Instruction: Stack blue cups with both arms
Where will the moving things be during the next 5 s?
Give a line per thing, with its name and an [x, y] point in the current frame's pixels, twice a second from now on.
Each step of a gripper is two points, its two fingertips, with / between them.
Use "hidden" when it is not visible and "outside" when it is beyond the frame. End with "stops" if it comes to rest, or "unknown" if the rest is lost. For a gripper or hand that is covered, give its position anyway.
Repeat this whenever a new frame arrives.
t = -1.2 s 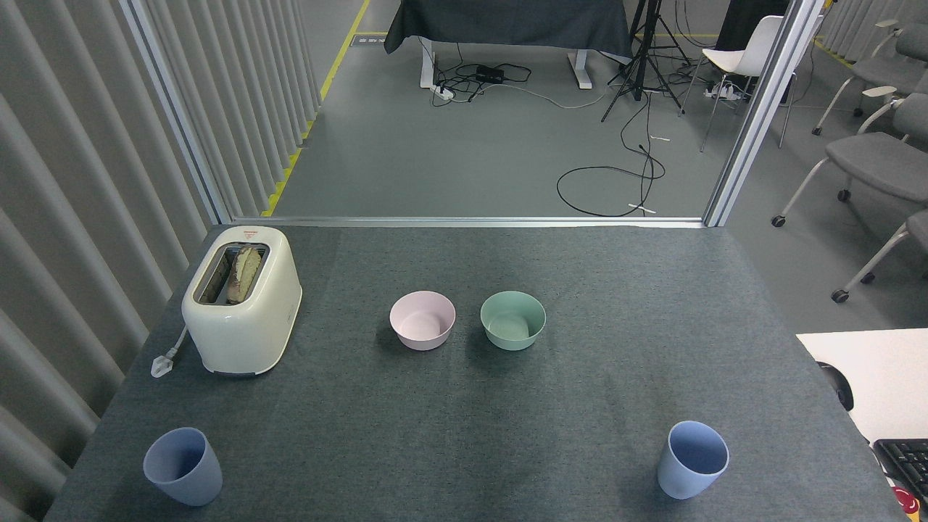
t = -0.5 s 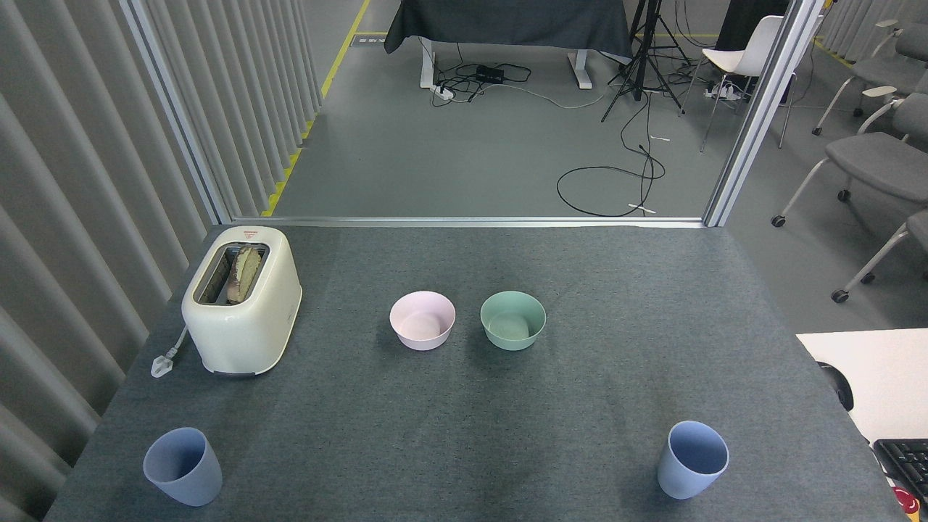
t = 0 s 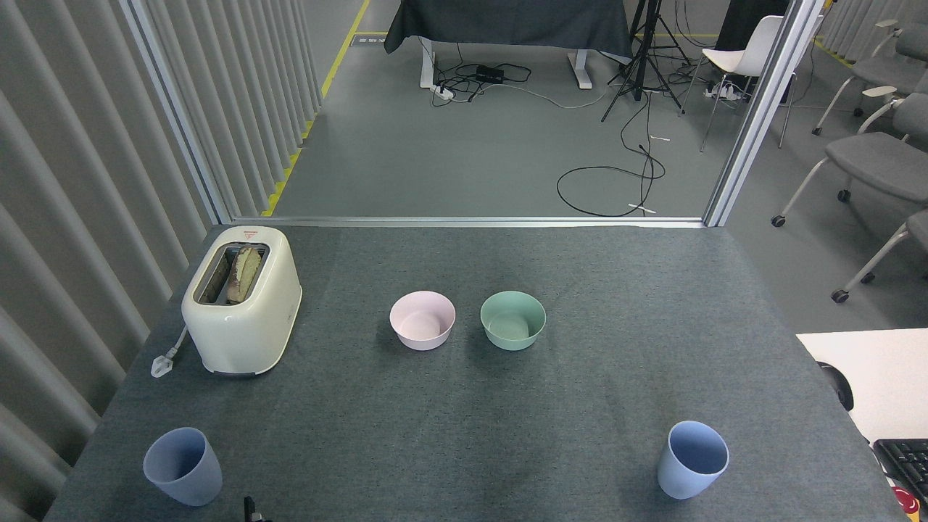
blue cup: [183, 467] [183, 467] [183, 467] [183, 465] [238, 433] [349, 436] [452, 454] stops
left gripper: [177, 521]/[248, 497] [167, 508]/[239, 479] [157, 494]/[229, 465] [155, 484]/[221, 454] [213, 450]/[275, 424] [323, 445]/[383, 436] [425, 452]/[481, 463] [415, 452]/[481, 471] [390, 486]/[458, 502] outside [204, 521]/[277, 518]

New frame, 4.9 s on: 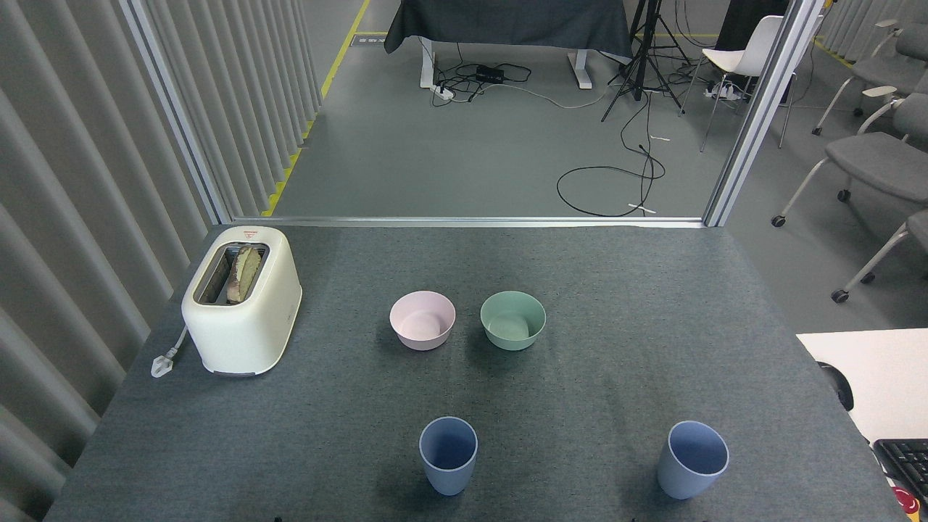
blue cup: [693, 460] [693, 460] [693, 458] [671, 434] [564, 370] [459, 383] [444, 397] [444, 413] [447, 421] [447, 436] [447, 436]
right gripper: [634, 519]/[706, 521] [650, 486]/[721, 490] [657, 462]/[725, 469] [637, 431]/[701, 445] [533, 371]/[595, 377] [430, 390]/[493, 384] [414, 406]/[478, 396] [414, 423]/[479, 413] [413, 429]/[479, 415] [413, 418]/[481, 389] [520, 422]/[591, 411]

